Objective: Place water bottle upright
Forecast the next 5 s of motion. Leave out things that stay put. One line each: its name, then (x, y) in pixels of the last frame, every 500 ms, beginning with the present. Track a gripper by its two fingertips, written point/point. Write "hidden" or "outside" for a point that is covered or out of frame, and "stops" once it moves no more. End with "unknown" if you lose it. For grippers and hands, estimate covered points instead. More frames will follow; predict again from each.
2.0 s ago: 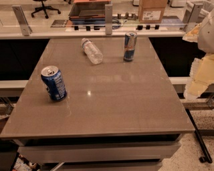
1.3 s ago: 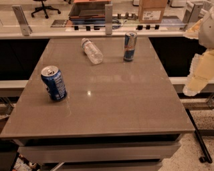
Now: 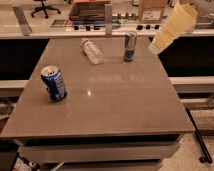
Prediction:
robot gripper with yellow fingers: (153, 50)/(171, 13) (129, 41)/(147, 10) (114, 34)/(135, 7) (105, 24)/(126, 3) (100, 15)/(120, 1) (93, 21)/(115, 4) (89, 31)/(114, 15) (85, 30)/(118, 16) (77, 29)/(114, 18) (71, 31)/(109, 21) (69, 37)/(106, 28)

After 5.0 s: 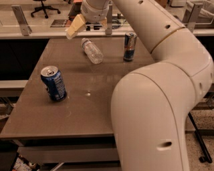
robot gripper with yellow fingers: (69, 37)/(106, 28) (70, 42)/(105, 33) (74, 47)/(106, 38) (74, 51)/(107, 41) (74, 53)/(105, 43) (75, 55)/(103, 46) (81, 56)/(98, 50) (83, 56)/(96, 50) stops

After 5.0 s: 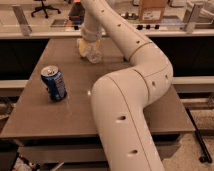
clear plastic water bottle: (90, 51) (96, 51) (104, 52) (108, 51) (110, 47) (110, 41) (109, 34) (106, 28) (102, 23) (98, 25) (95, 26)
robot gripper with yellow fingers: (84, 56)/(95, 50) (89, 55)/(101, 50) (96, 55)/(108, 49) (100, 54)/(111, 47) (102, 52)/(114, 44) (101, 46)/(113, 38) (100, 39)/(113, 31) (98, 34)/(111, 26) (94, 30)/(107, 21) (90, 30)/(103, 22) (87, 32)/(100, 24)

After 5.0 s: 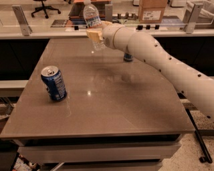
clear plastic water bottle: (95, 26) (93, 29) (91, 33) (90, 37) (89, 38) (89, 39) (89, 40) (89, 40) (89, 40) (88, 40) (87, 41)
robot gripper with yellow fingers: (87, 32)/(100, 24) (86, 35)/(98, 27) (84, 38)/(97, 31) (82, 42)/(96, 35) (82, 43)/(95, 36) (81, 45)/(95, 38) (79, 50)/(95, 43) (80, 50)/(95, 44) (81, 50)/(95, 45) (80, 51)/(94, 45) (77, 52)/(93, 45)

